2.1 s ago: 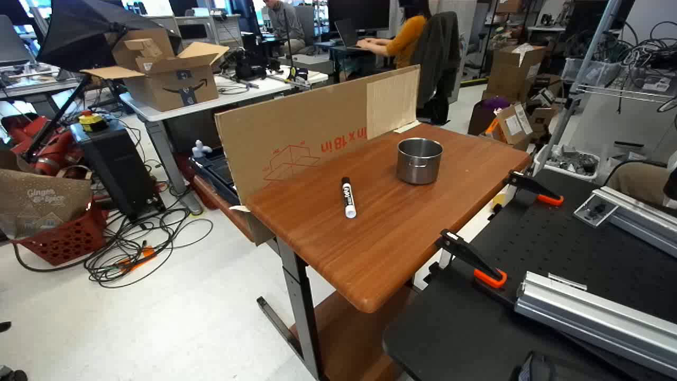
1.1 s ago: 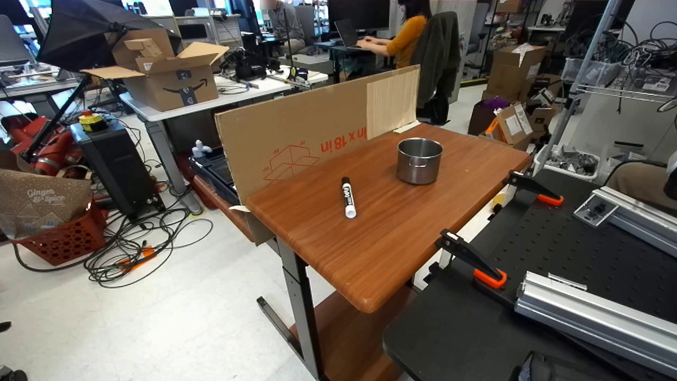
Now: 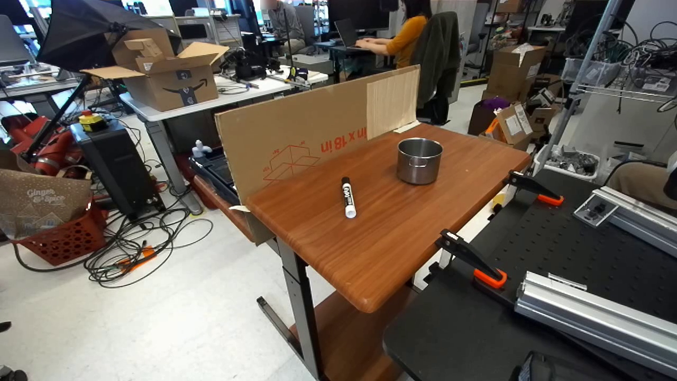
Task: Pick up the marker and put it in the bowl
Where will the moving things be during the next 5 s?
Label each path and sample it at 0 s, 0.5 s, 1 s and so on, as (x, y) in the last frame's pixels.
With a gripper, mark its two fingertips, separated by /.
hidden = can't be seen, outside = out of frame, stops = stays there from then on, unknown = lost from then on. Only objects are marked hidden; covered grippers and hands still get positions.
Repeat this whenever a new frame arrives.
black and white marker: (348, 198) (348, 198) (348, 198) (348, 198) (348, 198) (348, 198) (348, 198) (348, 198) (342, 197) (336, 190) (343, 171)
gripper: outside/(396, 6) (414, 40)/(356, 49) (389, 87)/(335, 93) (377, 124)/(327, 130) (373, 149)/(327, 155) (363, 169)/(319, 176) (362, 182)/(320, 189) (355, 184)/(324, 188) (343, 187)/(334, 188) (342, 184)/(333, 185) (343, 155)/(335, 155)

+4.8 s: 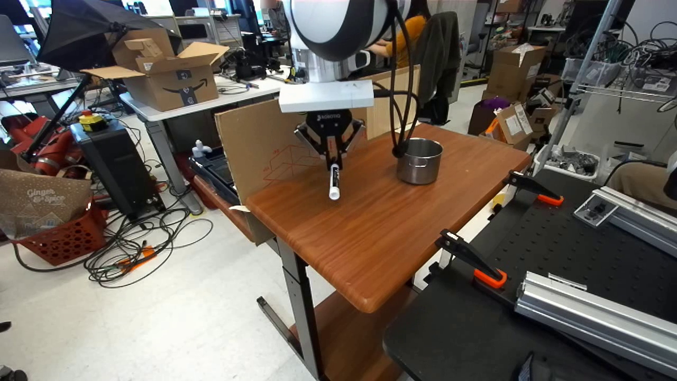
black and white marker: (334, 178) (355, 162) (384, 148) (411, 132) (431, 123) (437, 108) (427, 110) (418, 122) (420, 134) (419, 140) (418, 145)
gripper: (340, 168)/(332, 168) (361, 145)/(352, 146) (394, 132)/(384, 132) (423, 112)/(413, 111) (442, 104)/(433, 104) (451, 89)/(441, 89) (438, 91)/(429, 91) (428, 104)/(419, 105) (428, 116)/(420, 117) (426, 124)/(418, 125) (431, 121)/(406, 125)

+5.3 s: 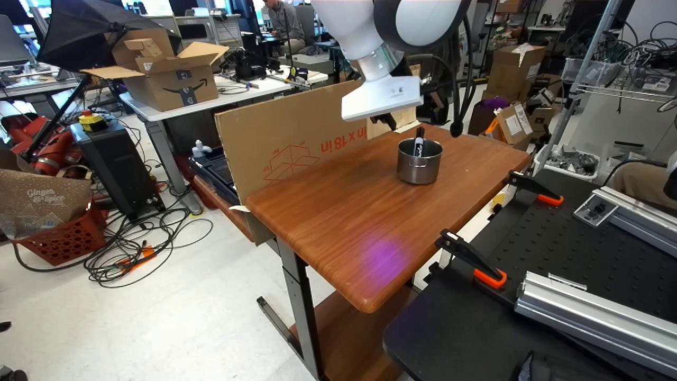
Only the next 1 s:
gripper: (434, 117)/(396, 126) (415, 100)/(373, 112) (414, 99)/(371, 111)

